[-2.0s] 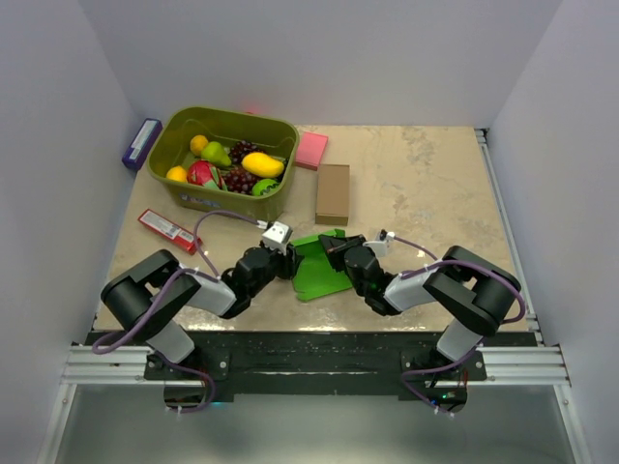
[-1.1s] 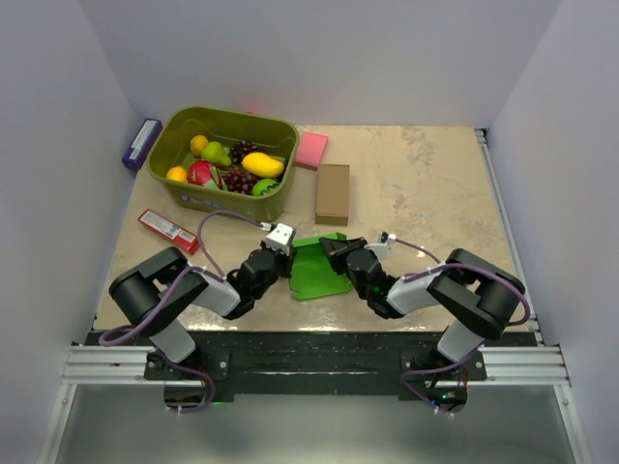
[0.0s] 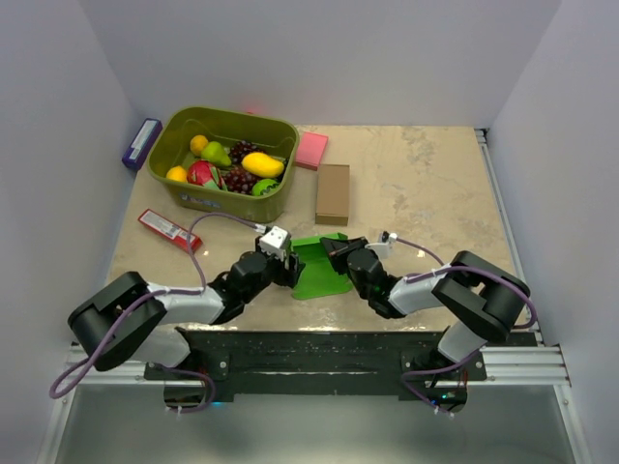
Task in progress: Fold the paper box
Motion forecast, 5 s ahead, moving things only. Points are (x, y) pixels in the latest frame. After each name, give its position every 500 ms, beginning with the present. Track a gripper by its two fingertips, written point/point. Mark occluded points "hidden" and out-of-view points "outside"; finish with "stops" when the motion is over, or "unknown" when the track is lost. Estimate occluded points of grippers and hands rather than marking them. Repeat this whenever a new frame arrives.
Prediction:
green paper box: (320, 266) (321, 266) (321, 266) (322, 264) (321, 263) (318, 262) (317, 258) (318, 250) (321, 252) stops
robot's left gripper: (284, 252)/(304, 262) (266, 254)/(282, 261) (283, 249)/(292, 255) (290, 246)/(296, 250) (294, 242)/(300, 246) (294, 237)/(297, 238) (294, 230)/(296, 230) (287, 227)/(289, 227) (282, 242)/(301, 250) (284, 239)/(306, 251) (300, 221)/(320, 237)
robot's right gripper: (323, 239)/(323, 239) (325, 240)/(325, 240) (325, 239)/(325, 239) (326, 238)/(326, 238) (325, 238)/(325, 238) (325, 239)/(325, 239) (327, 242)/(327, 242) (333, 247)/(333, 247) (340, 230)/(348, 236) (359, 217)/(375, 222) (352, 227)/(369, 229)

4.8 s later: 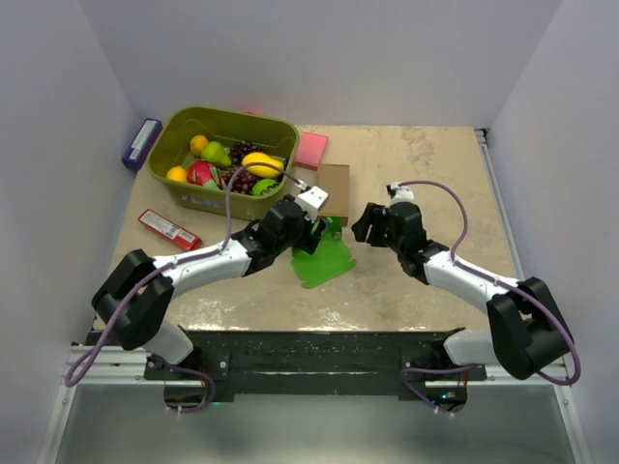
green paper box: (322, 253) (326, 255) (328, 266) (323, 287) (321, 295) (321, 295) (318, 296) stops
robot's left gripper: (298, 219)/(320, 234) (303, 228)/(314, 239) (312, 239)/(316, 244) (310, 270)/(313, 274) (312, 275)/(314, 280) (313, 275)/(314, 280) (314, 276)/(315, 280) (311, 276)/(313, 280) (311, 275)/(312, 279) (308, 276)/(310, 280) (306, 285)/(309, 289)
robot's right gripper: (353, 227)/(371, 228) (353, 228)/(370, 229) (360, 230)/(380, 230) (362, 255)/(373, 252) (348, 277)/(354, 275) (342, 277)/(346, 273) (339, 277)/(341, 275) (333, 276)/(337, 273) (332, 275)/(336, 273) (330, 274)/(332, 272) (330, 279)/(332, 278)

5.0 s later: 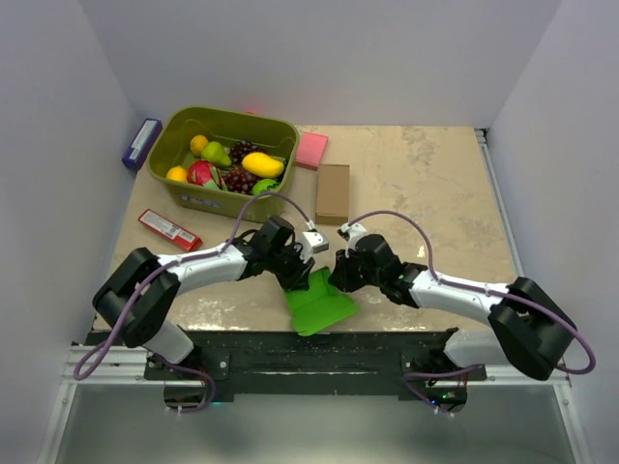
robot's right gripper: (330, 279)/(332, 278) (327, 277)/(328, 276) (328, 274)/(329, 273) (327, 270)/(329, 270) (326, 274)/(328, 274) (323, 293)/(338, 289) (326, 290)/(350, 285) (331, 285)/(345, 282) (331, 284)/(338, 282) stops

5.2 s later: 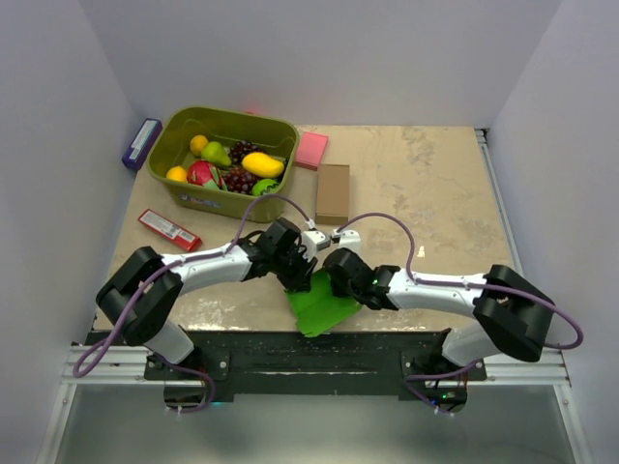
green paper box: (321, 303) (317, 302) (314, 302) (316, 303) (323, 303) (326, 304) (328, 304) (328, 304) (328, 305) (330, 307) (334, 311)
robot's left gripper: (307, 286)/(310, 290) (306, 285)/(309, 288) (303, 286)/(306, 289) (306, 288)/(309, 291) (309, 287)/(312, 290) (312, 288)/(315, 292) (313, 289)/(316, 292) (314, 289)/(316, 292) (314, 289)/(317, 293) (317, 290)/(319, 293) (322, 296)/(323, 299)

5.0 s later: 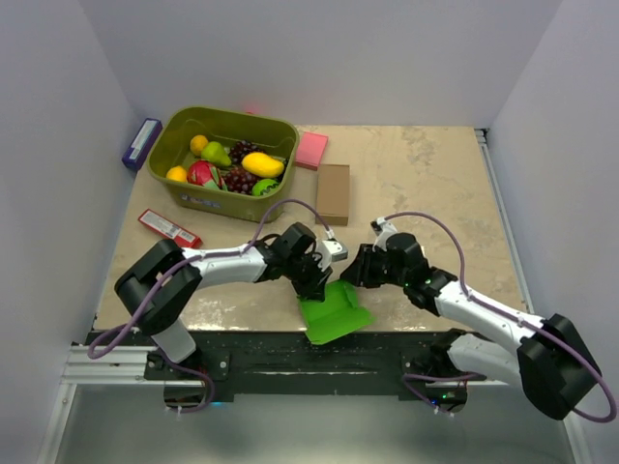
robot's right gripper: (341, 275)/(347, 275) (355, 287)/(366, 288) (349, 299)/(362, 300) (344, 298)/(356, 298) (342, 299)/(347, 298) (342, 301)/(346, 300) (342, 299)/(346, 297) (344, 292)/(352, 292) (355, 281)/(365, 283) (349, 297)/(356, 298) (346, 295)/(351, 294)

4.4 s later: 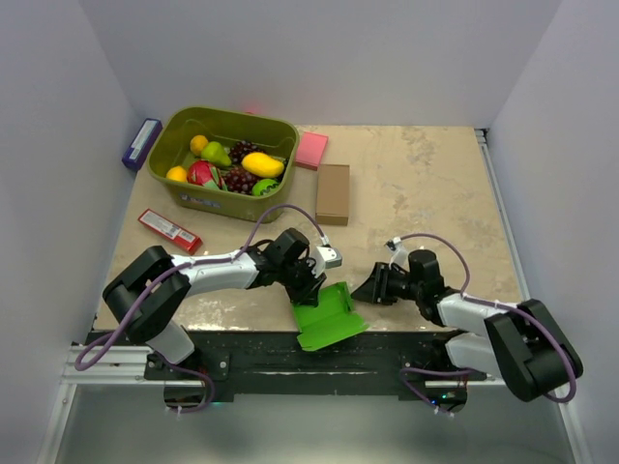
green paper box: (328, 316) (327, 316) (326, 316) (325, 316) (323, 313) (321, 312) (320, 312) (315, 305) (315, 300) (314, 295) (318, 293)
robot's left gripper: (315, 300)/(317, 303) (315, 300)/(317, 303) (315, 300)/(317, 303) (314, 300)/(316, 303) (310, 298)/(312, 301) (310, 298)/(313, 301) (310, 298)/(312, 302) (302, 292)/(310, 302) (302, 262)/(311, 273) (286, 246)/(300, 256) (282, 259)/(297, 265)
robot's right gripper: (351, 294)/(357, 295) (346, 295)/(352, 295) (345, 296)/(349, 296) (339, 298)/(341, 298) (333, 295)/(336, 294) (334, 294)/(338, 293) (336, 291)/(340, 292) (336, 291)/(340, 291) (339, 292)/(340, 292) (322, 284)/(337, 277) (319, 260)/(349, 256)

